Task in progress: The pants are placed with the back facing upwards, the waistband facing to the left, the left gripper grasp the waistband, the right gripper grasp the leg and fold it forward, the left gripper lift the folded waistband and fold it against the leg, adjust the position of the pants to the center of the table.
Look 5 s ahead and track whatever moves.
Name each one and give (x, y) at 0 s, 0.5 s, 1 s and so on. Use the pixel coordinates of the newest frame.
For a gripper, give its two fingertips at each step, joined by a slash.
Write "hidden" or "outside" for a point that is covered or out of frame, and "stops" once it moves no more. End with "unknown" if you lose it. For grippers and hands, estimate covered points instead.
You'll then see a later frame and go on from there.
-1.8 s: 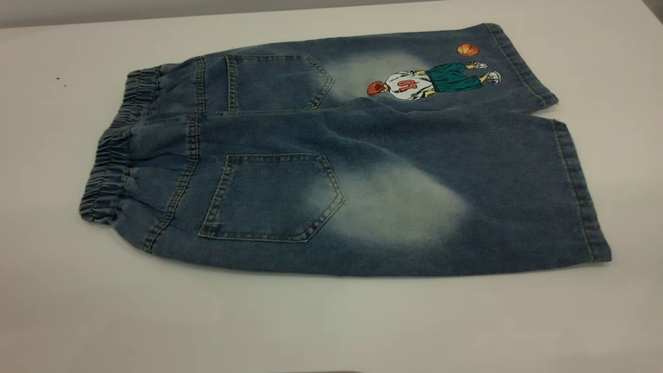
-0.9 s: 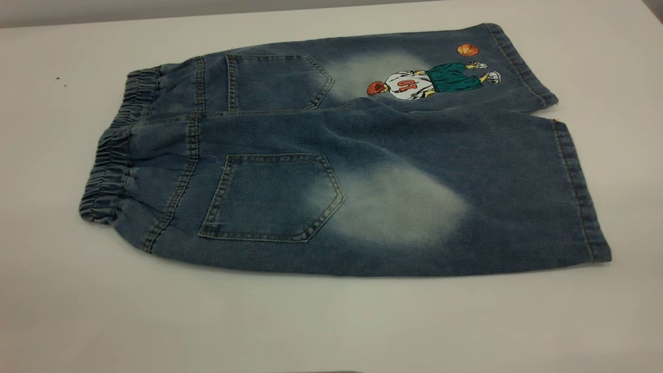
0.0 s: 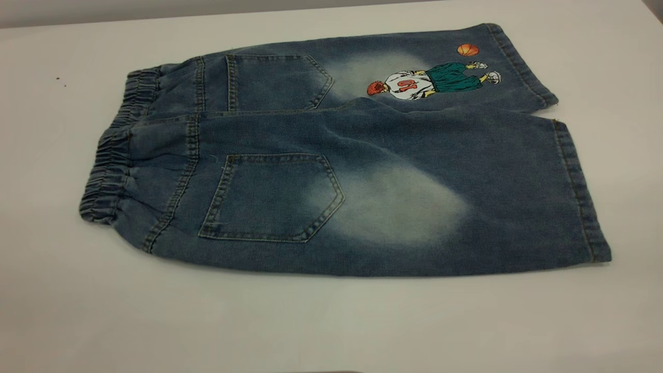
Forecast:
blue denim shorts: (346, 156) (346, 156) (346, 156) (346, 156) (346, 156) (346, 156) (345, 159) (343, 162) (337, 165) (332, 166) (331, 166)
left gripper: outside outside outside (46, 153)/(0, 161) (74, 178)/(17, 186) (108, 203)/(48, 210) (116, 205)/(74, 209) (113, 199)/(95, 201) (98, 180)/(89, 181) (90, 160)/(80, 162) (90, 154)/(81, 156)
right gripper: outside outside outside outside outside outside outside outside outside (503, 199)/(580, 180) (509, 248)/(588, 230)

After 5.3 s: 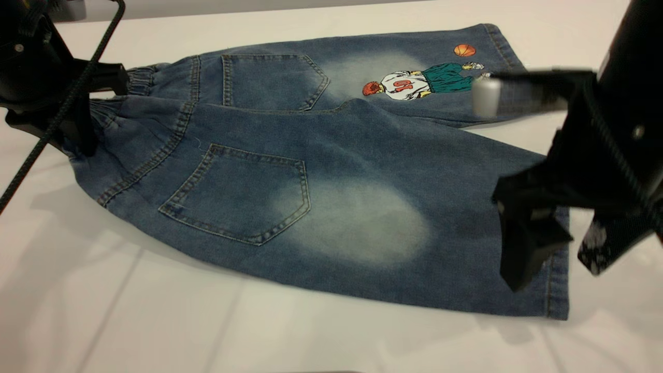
blue denim shorts: (331, 166) (331, 166) (331, 166) (331, 167) (323, 139) (314, 110) (324, 78) (326, 67) (319, 68) (311, 72) (310, 70)
left gripper: (90, 154)/(81, 156) (91, 154)/(82, 156) (92, 154)/(83, 156) (93, 154)/(84, 155) (109, 113)/(100, 116) (126, 70)/(117, 74) (150, 28)/(141, 32) (168, 19)/(158, 23) (160, 32)/(150, 36) (141, 44)/(129, 49) (140, 35)/(115, 41)
right gripper: (514, 290)/(595, 274) (523, 301)/(581, 288) (533, 311)/(568, 303) (542, 322)/(555, 318) (512, 200)/(522, 198) (480, 73)/(488, 73) outside outside outside outside outside

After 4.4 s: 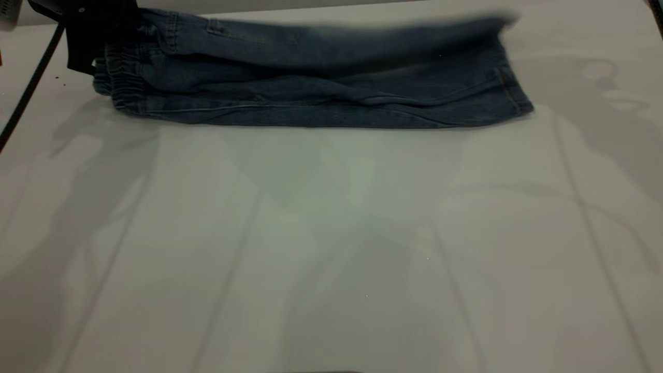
blue denim shorts: (311, 73) (310, 71) (309, 69) (309, 67) (309, 67) (309, 66) (310, 66) (315, 67) (304, 70) (271, 72) (277, 94)
left gripper: (141, 45)/(131, 50) (140, 36)/(116, 42) (139, 28)/(102, 34) (135, 24)/(88, 30) (122, 38)/(75, 37) (113, 56)/(69, 53) (131, 74)/(93, 75) (141, 74)/(125, 77) (124, 48)/(114, 51) (93, 2)/(82, 2) outside
right gripper: outside outside outside (459, 18)/(506, 12) (384, 15)/(433, 9) (323, 12)/(374, 7) outside (281, 1)/(326, 5) (286, 47)/(316, 47) (288, 101)/(299, 109) (237, 78)/(271, 84)

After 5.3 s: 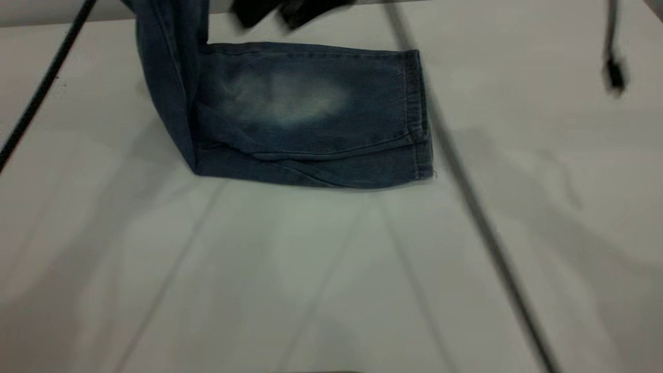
blue denim shorts: (282, 104) (305, 109) (321, 114) (328, 117) (329, 119) (329, 120) (311, 132) (302, 138) stops
left gripper: outside outside (381, 18)/(352, 5) (362, 52)/(341, 46) (341, 114)/(332, 116) (337, 154)/(308, 133) (316, 161)/(280, 133) outside outside outside outside

